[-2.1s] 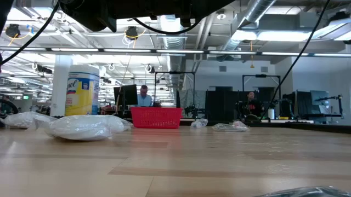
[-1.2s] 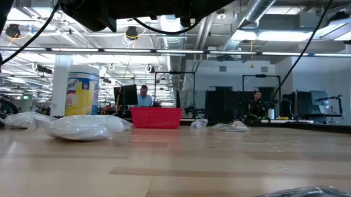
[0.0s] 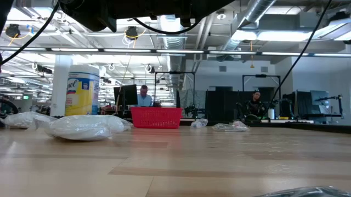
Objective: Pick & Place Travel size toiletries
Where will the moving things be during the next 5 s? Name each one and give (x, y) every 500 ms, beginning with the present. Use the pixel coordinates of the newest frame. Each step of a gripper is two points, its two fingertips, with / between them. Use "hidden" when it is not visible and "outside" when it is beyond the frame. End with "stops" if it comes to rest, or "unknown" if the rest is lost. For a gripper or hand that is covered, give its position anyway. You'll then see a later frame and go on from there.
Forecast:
robot's left gripper: outside outside outside outside (235, 0)/outside (204, 7)/(211, 0) outside (132, 41)/(137, 36) (154, 61)/(161, 58) (120, 72)/(127, 73) (90, 81)/(96, 83)

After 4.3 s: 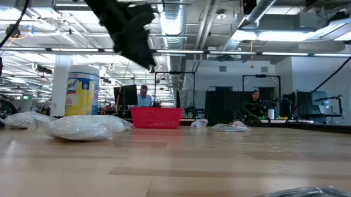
blue toothbrush in clear wrapper: hidden hidden hidden hidden hidden hidden (64, 88) (53, 53) (34, 19) (2, 24) hidden
robot's left gripper: (149, 68)/(155, 66) (99, 76)/(106, 79) (63, 98)/(70, 102) (67, 117)/(75, 119) (63, 125)/(71, 128) (71, 126)/(72, 126) (78, 93)/(78, 93) (64, 71)/(65, 70) (32, 18)/(33, 17) outside outside

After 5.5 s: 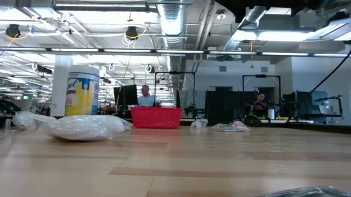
robot's left gripper: outside outside outside outside outside outside outside (32, 26)/(32, 26) (78, 49)/(78, 49) (84, 75)/(84, 75) (103, 77)/(103, 77)
robot's right gripper: outside outside outside outside outside outside outside outside/(212, 0) outside/(214, 14) outside/(215, 13) (223, 7)/(219, 24)

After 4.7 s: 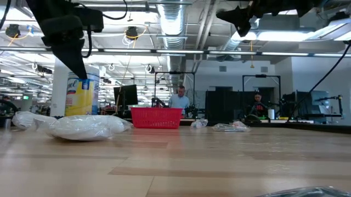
small clear toiletry packet: (117, 124) (117, 124) (117, 124) (117, 124) (117, 124) (117, 124) (117, 124) (117, 125) (124, 110) (145, 91) (157, 92)
robot's left gripper: (85, 80)/(85, 80) (110, 72)/(110, 72) (116, 68)/(116, 68) (120, 69)/(120, 69) (117, 105)/(120, 105) (115, 124)/(117, 126) (116, 135)/(117, 138) (116, 136)/(117, 137) (134, 110)/(135, 110) (158, 85)/(159, 85) (168, 94)/(169, 94)
robot's right gripper: outside/(216, 16) (227, 11)/(222, 28) outside outside outside outside outside outside outside outside outside

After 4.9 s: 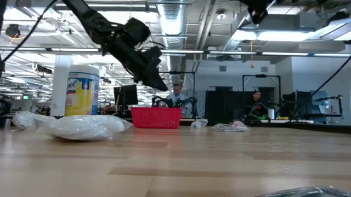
robot's left gripper: (166, 89)/(167, 89) (167, 113)/(167, 113) (166, 115)/(167, 115) (166, 96)/(168, 97) (169, 45)/(171, 42) (173, 17)/(174, 9) (158, 36)/(157, 31) (128, 9)/(124, 0) outside outside outside
robot's right gripper: outside outside/(233, 1) outside/(233, 2) outside/(234, 3) outside/(234, 4) (247, 34)/(237, 47) (222, 71)/(225, 75) (226, 105)/(227, 105) (228, 118)/(228, 118) (238, 118)/(238, 118) (246, 122)/(246, 122)

